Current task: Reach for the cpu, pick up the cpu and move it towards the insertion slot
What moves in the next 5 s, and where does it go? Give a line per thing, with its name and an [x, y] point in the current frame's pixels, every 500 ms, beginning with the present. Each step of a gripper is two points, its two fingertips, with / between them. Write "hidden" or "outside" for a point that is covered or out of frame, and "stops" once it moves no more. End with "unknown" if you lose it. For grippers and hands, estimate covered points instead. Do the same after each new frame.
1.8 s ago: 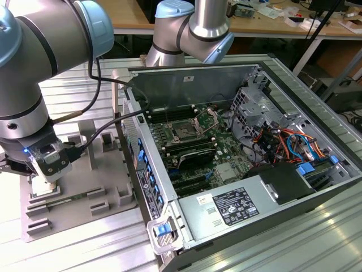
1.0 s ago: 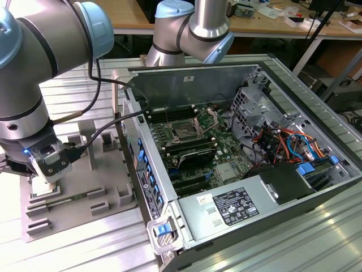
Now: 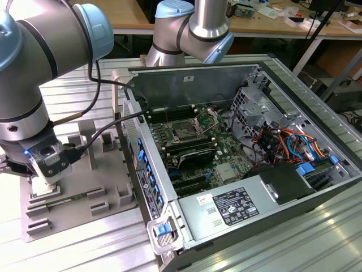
gripper: [50, 178]/[49, 178] [47, 179]/[47, 179] [44, 180]/[43, 180] [43, 180]/[42, 180] [43, 180]/[42, 180] [46, 180]/[39, 181] [52, 178]/[32, 182] [54, 177]/[30, 183] stops

